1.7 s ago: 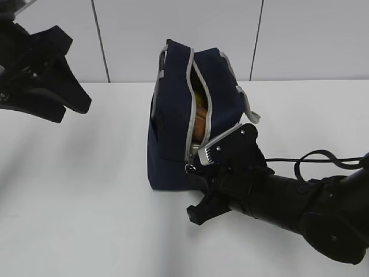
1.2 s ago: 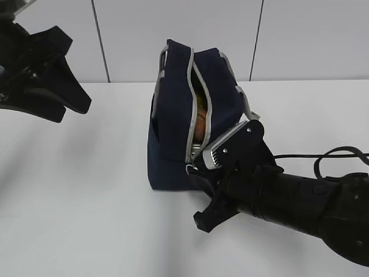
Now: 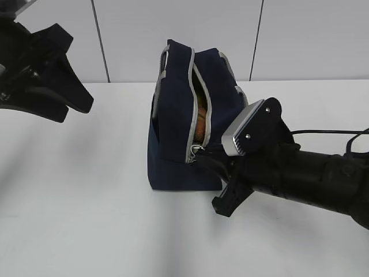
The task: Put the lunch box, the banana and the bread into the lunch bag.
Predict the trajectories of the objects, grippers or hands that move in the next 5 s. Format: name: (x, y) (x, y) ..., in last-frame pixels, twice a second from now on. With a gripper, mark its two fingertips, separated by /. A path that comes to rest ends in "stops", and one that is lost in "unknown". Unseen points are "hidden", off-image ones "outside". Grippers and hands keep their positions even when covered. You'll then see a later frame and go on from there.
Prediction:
navy and white lunch bag: (193, 117) (188, 113) (186, 110) (189, 107) (191, 106) (192, 111) (192, 113) (190, 108) (188, 102) (188, 104) (190, 106)
robot's left gripper: (70, 115)/(90, 107) (72, 108)/(92, 100) (73, 104)/(93, 97) (90, 100)/(108, 93) (93, 98)/(110, 92) (94, 97)/(111, 91) (103, 78)/(119, 71) (107, 76)/(123, 69) (121, 88)/(135, 83) (131, 90)/(145, 85) (134, 89)/(147, 84)
robot's right gripper: (198, 156)/(198, 156) (185, 132)/(185, 132) (179, 113)/(179, 113) (200, 94)/(200, 94) (192, 71)/(192, 71) (191, 86)/(191, 86) (190, 95)/(190, 95) (185, 68)/(185, 68) (184, 51)/(184, 51) (191, 38)/(191, 38) (190, 46)/(190, 46)

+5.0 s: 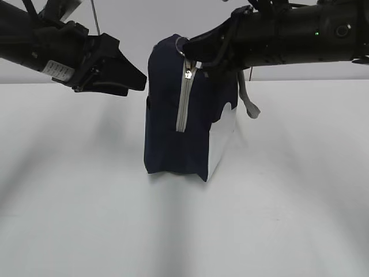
robot's left gripper: (133, 90)/(146, 85) (145, 83)/(157, 79) (154, 82)/(165, 79) (161, 90)/(168, 87) (166, 89)/(166, 89) (167, 90)/(167, 90) (166, 99)/(166, 98) (164, 105)/(164, 105) (163, 106)/(163, 106) (163, 106)/(163, 106) (161, 113)/(161, 112)
robot's right gripper: (191, 48)/(191, 48) (190, 36)/(190, 36) (190, 38)/(190, 38) (190, 38)/(190, 38) (190, 36)/(190, 36) (191, 17)/(191, 17) (190, 8)/(190, 8) (189, 10)/(189, 10) (187, 4)/(187, 4) (197, 9)/(197, 9) (197, 12)/(197, 12)

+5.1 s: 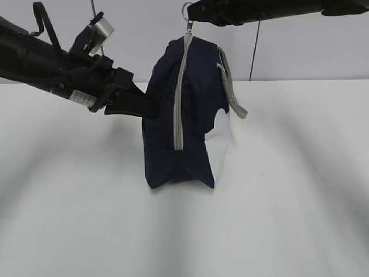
navy and white lunch bag: (187, 113) (186, 115) (185, 117) (184, 119) (183, 118) (176, 119) stops
robot's left gripper: (160, 114)/(160, 114) (158, 119)/(158, 119) (156, 123)/(156, 123) (155, 125)/(155, 125) (153, 114)/(154, 114) (117, 82)/(125, 74) (138, 31)/(149, 18) (167, 45)/(176, 34) (178, 49)/(186, 40) (179, 55)/(187, 46) (186, 53)/(186, 52)
robot's right gripper: (198, 12)/(198, 12) (197, 23)/(197, 23) (199, 26)/(199, 26) (196, 35)/(196, 35) (197, 41)/(197, 41) (195, 35)/(195, 35) (202, 33)/(202, 33) (204, 33)/(204, 33) stops

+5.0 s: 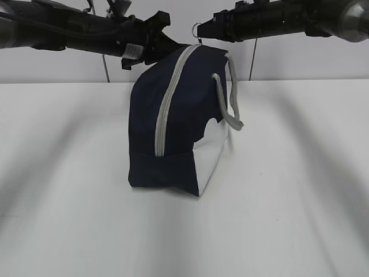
navy and white lunch bag: (178, 119) (191, 113) (196, 115) (196, 119) (195, 120) (195, 121) (196, 120) (196, 118) stops
robot's left gripper: (186, 52)/(186, 52) (189, 35)/(189, 35) (188, 41)/(189, 41) (187, 45)/(188, 44) (186, 47)/(186, 47) (186, 48)/(186, 48) (187, 49)/(188, 48) (174, 48)/(185, 37) (119, 56)/(134, 49) (93, 40)/(111, 36) (46, 79)/(68, 79)
robot's right gripper: (206, 32)/(206, 32) (210, 28)/(210, 28) (206, 42)/(206, 42) (205, 50)/(205, 50) (204, 62)/(204, 62) (204, 64)/(204, 64) (203, 59)/(204, 59) (208, 39)/(219, 44) (216, 11)/(229, 15) (218, 27)/(239, 22) (255, 63)/(281, 45)

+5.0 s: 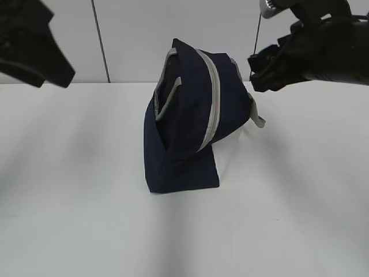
robot's left gripper: (46, 79)/(68, 79) outside outside outside stops
robot's right gripper: (255, 63)/(281, 45) (286, 141)/(310, 125) (311, 114)/(343, 94) outside outside stops

